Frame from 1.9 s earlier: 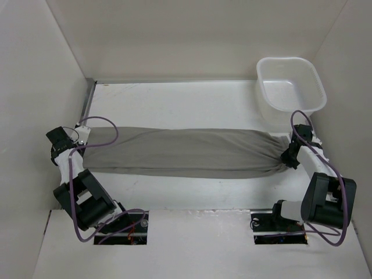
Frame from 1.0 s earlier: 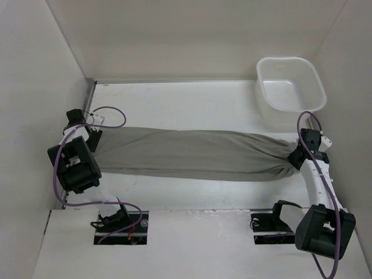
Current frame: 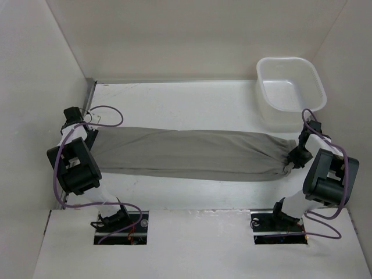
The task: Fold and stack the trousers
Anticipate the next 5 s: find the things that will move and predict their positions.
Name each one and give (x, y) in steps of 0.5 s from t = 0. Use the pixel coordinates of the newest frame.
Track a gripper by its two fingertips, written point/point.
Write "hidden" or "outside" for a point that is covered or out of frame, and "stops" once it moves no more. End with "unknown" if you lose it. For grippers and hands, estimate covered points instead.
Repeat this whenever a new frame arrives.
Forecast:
grey trousers: (189, 154) (189, 154) (184, 153) (174, 153) (167, 153) (166, 153) (165, 153) stops
robot's left gripper: (75, 146)/(85, 149) (75, 147)/(84, 150) (76, 149)/(86, 153) (82, 150)/(89, 152) (85, 150)/(92, 152) (85, 149)/(92, 152) (84, 149)/(92, 152) (81, 139)/(91, 143) (164, 124)/(170, 130) (174, 149)/(179, 153) (168, 155)/(169, 156)
robot's right gripper: (291, 165)/(294, 167) (296, 159)/(297, 160) (282, 136)/(284, 137) (236, 118)/(238, 118) (210, 121)/(212, 120) (193, 137)/(194, 136) (181, 140)/(185, 138) (169, 150)/(178, 145) (214, 165)/(225, 165) (220, 171)/(223, 172) (225, 173)/(225, 173)

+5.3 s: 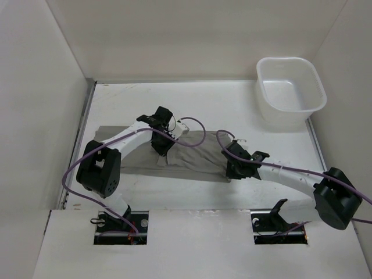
grey trousers: (163, 153) (163, 153) (163, 153) (164, 154) (183, 153) (194, 152) (190, 152) (184, 153) (180, 155) stops
robot's left gripper: (165, 155)/(166, 156) (157, 156)/(158, 158) (135, 144)/(139, 146) (99, 146)/(105, 147) (99, 147)/(105, 147) (131, 143)/(136, 145) (139, 140)/(144, 141) (140, 138)/(145, 139) (136, 137)/(142, 138) (141, 119)/(149, 124) (163, 145)/(166, 149)
robot's right gripper: (228, 176)/(228, 176) (229, 168)/(238, 172) (222, 154)/(234, 161) (226, 156)/(226, 156) (247, 143)/(247, 143) (241, 117)/(241, 117) (187, 123)/(187, 123) (168, 138)/(168, 138) (148, 145)/(156, 143) (181, 143)/(192, 141) (207, 164)/(220, 166)

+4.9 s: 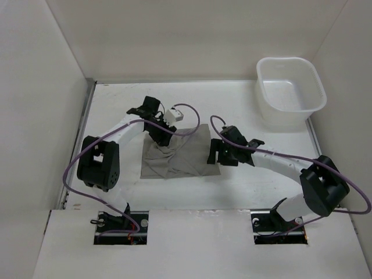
robot's left gripper: (164, 138)/(168, 144) (161, 143)/(161, 143) (144, 123)/(145, 124) (133, 110)/(143, 116) (168, 154)/(173, 164) (161, 161)/(161, 162) (147, 177)/(147, 179) (139, 144)/(145, 154) (145, 139)/(151, 143) (146, 140)/(147, 141) (144, 120)/(144, 120)
robot's right gripper: (208, 161)/(222, 163) (211, 169)/(211, 169) stops

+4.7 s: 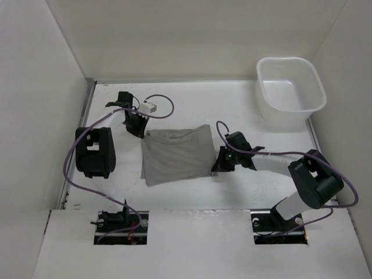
robot's left gripper: (143, 136)/(144, 137) (143, 116)/(144, 117) (135, 120)/(143, 126) (143, 154)/(150, 159) (149, 160)/(154, 164) (149, 164)/(150, 164) (140, 164)/(146, 169) (131, 140)/(139, 143) (147, 157)/(153, 162) (140, 156)/(146, 162) (147, 162)/(148, 162)
robot's right gripper: (212, 170)/(212, 170) (212, 170)/(212, 170) (214, 152)/(220, 153) (206, 129)/(213, 130) (206, 132)/(208, 132) (213, 126)/(213, 126) (208, 123)/(215, 125) (215, 133)/(225, 136) (208, 162)/(218, 163) (210, 168)/(218, 169) (213, 170)/(213, 170)

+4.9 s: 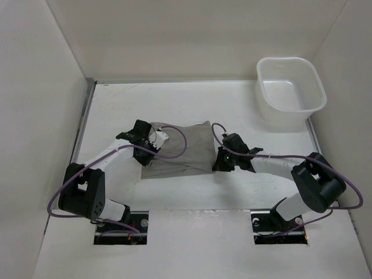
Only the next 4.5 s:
grey trousers: (178, 149) (178, 153) (178, 155) (178, 155) (178, 155) (182, 153) (188, 148) stops
robot's left gripper: (146, 161)/(148, 163) (143, 171)/(143, 172) (138, 177)/(141, 184) (129, 160)/(136, 167) (138, 148)/(145, 149) (151, 137)/(155, 138) (151, 128)/(156, 130) (147, 120)/(154, 122) (121, 116)/(129, 118) (102, 127)/(113, 128)
robot's right gripper: (212, 169)/(212, 169) (216, 170)/(216, 170) (218, 172)/(219, 172) (216, 154)/(225, 155) (205, 144)/(212, 145) (212, 144)/(212, 144) (219, 139)/(219, 139) (216, 136)/(227, 141) (231, 134)/(247, 138) (253, 132)/(272, 138)

